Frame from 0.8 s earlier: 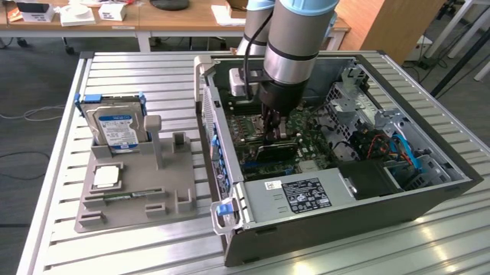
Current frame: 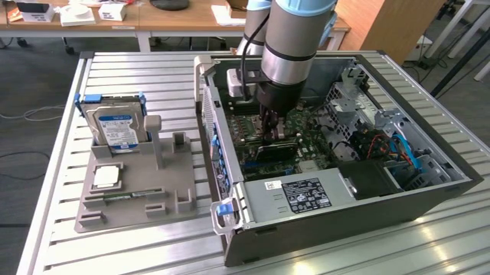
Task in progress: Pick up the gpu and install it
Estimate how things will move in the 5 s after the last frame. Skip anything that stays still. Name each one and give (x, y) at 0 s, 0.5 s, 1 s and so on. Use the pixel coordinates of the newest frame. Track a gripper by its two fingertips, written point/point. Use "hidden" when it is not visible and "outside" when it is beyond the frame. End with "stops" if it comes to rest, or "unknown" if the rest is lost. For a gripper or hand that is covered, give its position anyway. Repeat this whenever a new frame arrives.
gripper: (265, 143)/(265, 143) (265, 143)/(265, 143) (265, 141)/(265, 141) (266, 137)/(266, 138) (267, 134)/(268, 134) (268, 131)/(268, 131) (270, 130)/(270, 130) stops

